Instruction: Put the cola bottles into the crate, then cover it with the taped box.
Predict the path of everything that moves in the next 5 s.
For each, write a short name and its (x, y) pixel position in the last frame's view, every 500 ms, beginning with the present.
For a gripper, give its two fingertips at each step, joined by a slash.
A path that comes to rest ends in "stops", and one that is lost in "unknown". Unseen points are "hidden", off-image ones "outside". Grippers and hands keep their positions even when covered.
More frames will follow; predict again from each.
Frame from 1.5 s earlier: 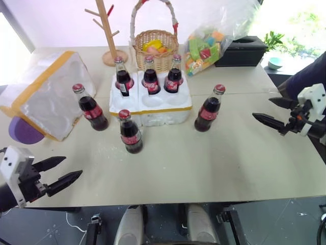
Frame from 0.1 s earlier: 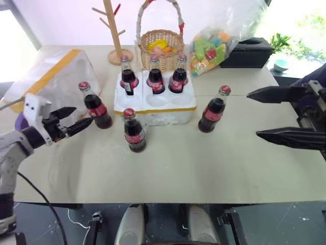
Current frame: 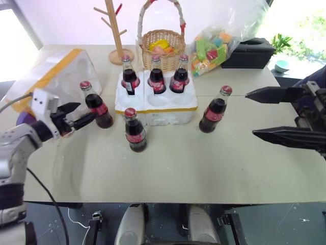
glass cola bottle: (98, 108) (103, 89) (109, 70) (159, 78) (158, 90) (159, 91) (160, 91) (159, 91) (159, 91) (154, 91) (150, 91)
glass cola bottle: (135, 132) (137, 132) (139, 131) (136, 132) (136, 132) (136, 132) (137, 132) (130, 134) (112, 77) (130, 82) (127, 83)
glass cola bottle: (214, 112) (216, 113) (218, 113) (216, 112) (215, 112) (215, 112) (216, 112) (216, 112) (216, 112) (211, 111) (207, 111)
white foam box with yellow tape and purple handles: (55, 92) (57, 91) (60, 91) (57, 92) (56, 92) (57, 92) (57, 92) (57, 91) (57, 91) (51, 94) (47, 97)
left gripper: (80, 104)/(98, 114) (96, 83)/(109, 97) (111, 62)/(120, 81) (157, 72)/(166, 88) (152, 70)/(162, 91) (105, 125)/(103, 150) (127, 123)/(131, 144) (132, 123)/(140, 139) (114, 67)/(123, 79) (135, 69)/(142, 82) (133, 70)/(140, 82)
right gripper: (245, 96)/(252, 132) (245, 96)/(247, 129) (244, 96)/(241, 125) (256, 99)/(247, 126) (255, 96)/(246, 121) (248, 103)/(243, 128) (246, 101)/(241, 126) (248, 95)/(241, 118) (247, 96)/(240, 118) (246, 101)/(238, 122) (249, 95)/(238, 116)

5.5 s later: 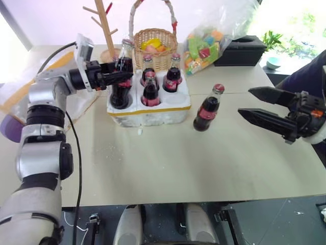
glass cola bottle: (122, 78) (120, 80) (122, 85) (123, 94) (124, 93) (123, 93) (121, 93) stops
glass cola bottle: (207, 111) (209, 111) (210, 111) (211, 112) (211, 111) (213, 109) (196, 78) (180, 84) (176, 90) stops
white foam box with yellow tape and purple handles: (47, 96) (49, 95) (50, 95) (51, 94) (51, 95) (51, 94) (49, 95) (48, 95) (48, 95) (49, 94) (60, 76)
left gripper: (125, 64)/(133, 74) (121, 67)/(130, 75) (119, 71)/(129, 81) (121, 89)/(128, 105) (136, 108)/(138, 132) (139, 104)/(143, 127) (131, 97)/(138, 120) (125, 99)/(132, 120) (81, 104)/(93, 124) (28, 110)/(47, 127) (16, 91)/(34, 109)
right gripper: (248, 90)/(238, 110) (247, 91)/(237, 111) (247, 94)/(236, 113) (241, 109)/(230, 125) (228, 115)/(214, 126) (214, 103)/(200, 111) (191, 73)/(177, 80) (178, 80)/(165, 93) (191, 82)/(181, 100) (211, 81)/(204, 102) (223, 82)/(215, 105)

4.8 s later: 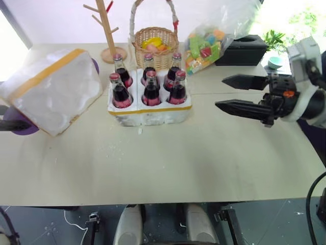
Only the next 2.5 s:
white foam box with yellow tape and purple handles: (51, 91) (74, 53) (96, 15) (131, 38) (151, 67) (151, 74)
left gripper: (10, 108)/(31, 126) (24, 66)/(39, 84) (38, 24)/(48, 42) (75, 40)/(79, 55) (100, 70)/(101, 82) (89, 68)/(96, 87)
right gripper: (222, 81)/(214, 104) (224, 85)/(216, 107) (227, 90)/(217, 110) (226, 91)/(215, 110) (225, 95)/(214, 113) (224, 99)/(214, 117)

